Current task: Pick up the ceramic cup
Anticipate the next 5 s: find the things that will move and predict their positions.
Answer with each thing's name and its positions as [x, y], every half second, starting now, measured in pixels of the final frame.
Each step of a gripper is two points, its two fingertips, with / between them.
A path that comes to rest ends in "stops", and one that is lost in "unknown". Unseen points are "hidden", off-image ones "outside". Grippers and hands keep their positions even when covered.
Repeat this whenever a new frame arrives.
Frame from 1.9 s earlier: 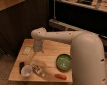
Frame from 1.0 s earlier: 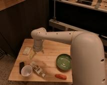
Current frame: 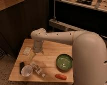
robot's right gripper: [31, 59]/[42, 54] [31, 60]/[41, 54] [31, 60]/[41, 54] [31, 61]/[41, 55] [31, 61]/[41, 55] [30, 62]/[41, 56] [30, 62]/[41, 56] [30, 63]/[41, 57] [30, 64]/[41, 57] [30, 64]/[40, 57] [30, 65]/[40, 58]

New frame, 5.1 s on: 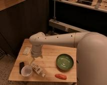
white cup: [27, 71] [27, 71] [27, 71] [27, 71] [27, 71] [27, 71] [27, 71] [28, 71] [30, 70] [31, 69] [32, 68]
clear plastic bottle: [38, 69] [38, 69] [38, 69] [38, 69] [38, 69] [38, 69] [38, 69] [38, 69] [39, 69] [40, 68] [41, 67]
robot's right gripper: [30, 65]/[40, 58] [30, 65]/[40, 58] [29, 66]/[40, 59] [29, 66]/[40, 59] [29, 67]/[40, 60] [30, 68]/[40, 60] [30, 68]/[40, 61] [30, 69]/[39, 62] [32, 68]/[37, 64] [33, 66]/[35, 64] [33, 64]/[35, 62]

